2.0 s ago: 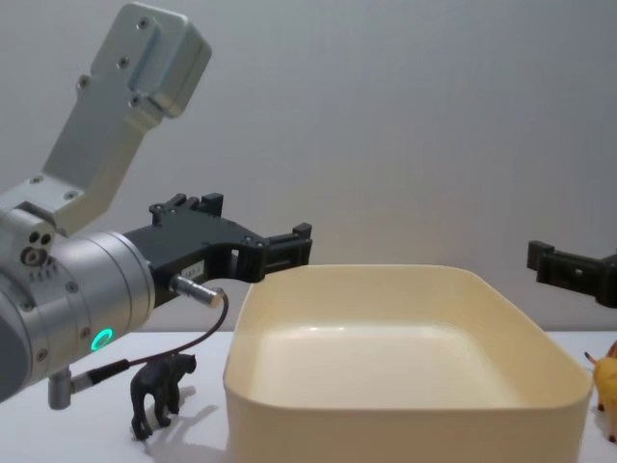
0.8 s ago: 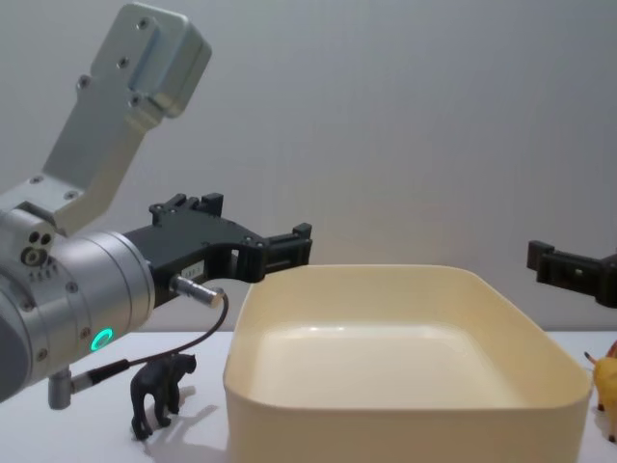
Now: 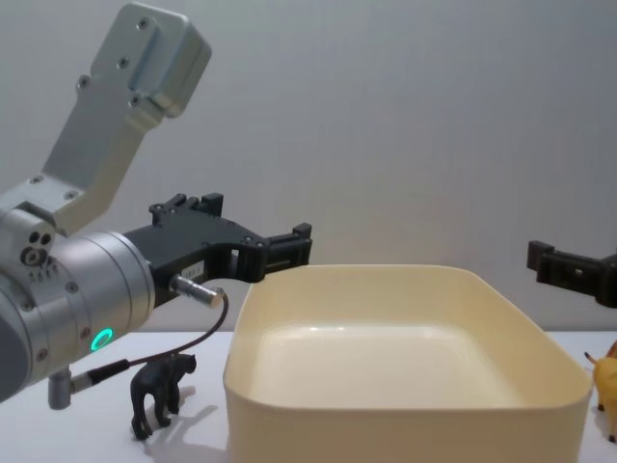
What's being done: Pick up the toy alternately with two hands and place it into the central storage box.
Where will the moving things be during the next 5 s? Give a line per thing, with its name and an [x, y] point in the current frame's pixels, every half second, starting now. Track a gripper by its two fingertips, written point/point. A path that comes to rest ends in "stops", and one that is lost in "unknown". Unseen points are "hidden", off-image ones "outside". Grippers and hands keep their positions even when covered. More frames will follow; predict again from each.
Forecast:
orange striped toy tiger: [613, 359] [613, 359] [613, 359] [613, 359] [613, 359] [613, 359] [613, 359] [613, 357] [611, 345] [609, 293] [595, 210]
right gripper: [533, 255]/[615, 244] outside outside outside outside outside outside outside outside outside [597, 231]/[611, 225]

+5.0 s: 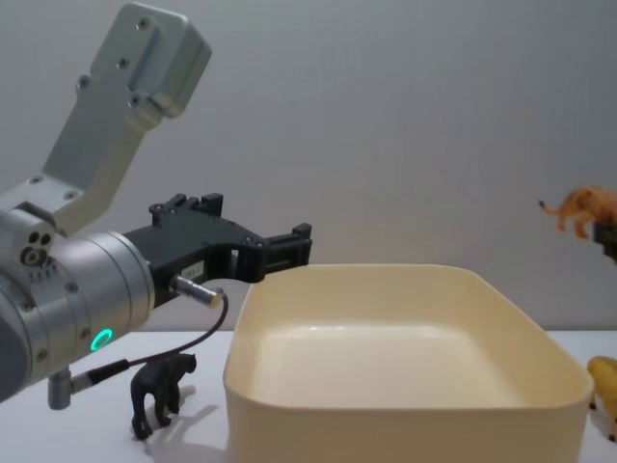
orange striped toy tiger: [595, 210] [516, 203] [449, 381] stops
right gripper: [597, 231]/[611, 225] [513, 221]/[530, 213] [402, 265]/[445, 248] [414, 257]/[471, 233] [544, 231]/[609, 209] outside outside outside outside [590, 405]/[615, 384] [591, 404]/[615, 388]

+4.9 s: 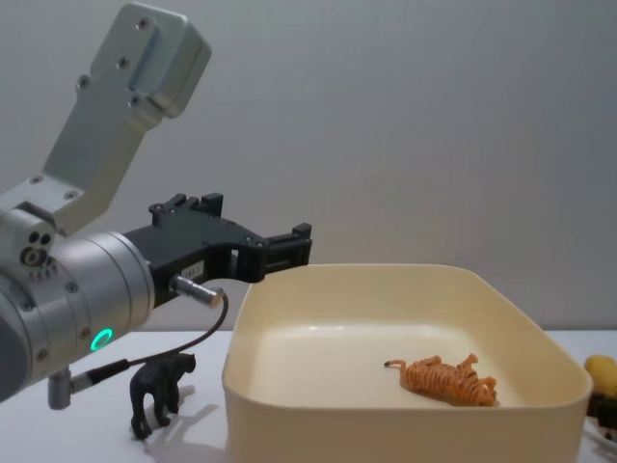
yellow toy lioness: [606, 386] [603, 380] [604, 320] [583, 234] [511, 218] [502, 389] stops
left gripper: [214, 202]/[304, 234] [214, 202]/[304, 234] [214, 202]/[304, 234] [214, 202]/[304, 234] [214, 202]/[304, 234] [214, 202]/[304, 234] [214, 202]/[304, 234] [212, 203]/[302, 236] [147, 231]/[238, 260] [99, 298]/[191, 323] [82, 337]/[170, 360]
right gripper: [590, 405]/[615, 388] [595, 398]/[615, 387] [602, 339]/[615, 330] [569, 250]/[588, 242] [494, 233]/[515, 226] [433, 247]/[483, 236] [477, 205]/[540, 196] [533, 177]/[599, 171] [550, 169]/[615, 163] [554, 166]/[615, 161] [556, 165]/[615, 160]

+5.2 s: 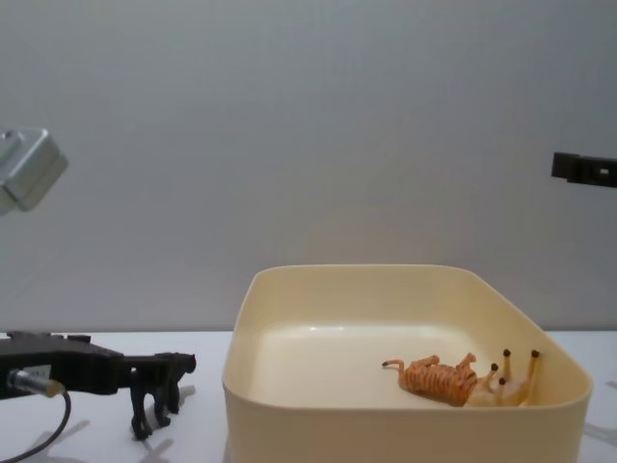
black toy panther: [161, 388] [161, 388] [161, 388] [162, 388] [160, 374] [146, 307] [172, 208] [224, 160] [278, 154] [333, 172] [398, 314]
left gripper: [83, 344]/[169, 367] [104, 354]/[185, 374] [125, 360]/[188, 376] [144, 364]/[184, 375] [157, 355]/[177, 361] [141, 290]/[160, 295] [168, 192]/[186, 196] [225, 143]/[240, 146] [283, 138]/[296, 140] [341, 155]/[351, 157] [381, 181]/[404, 181]

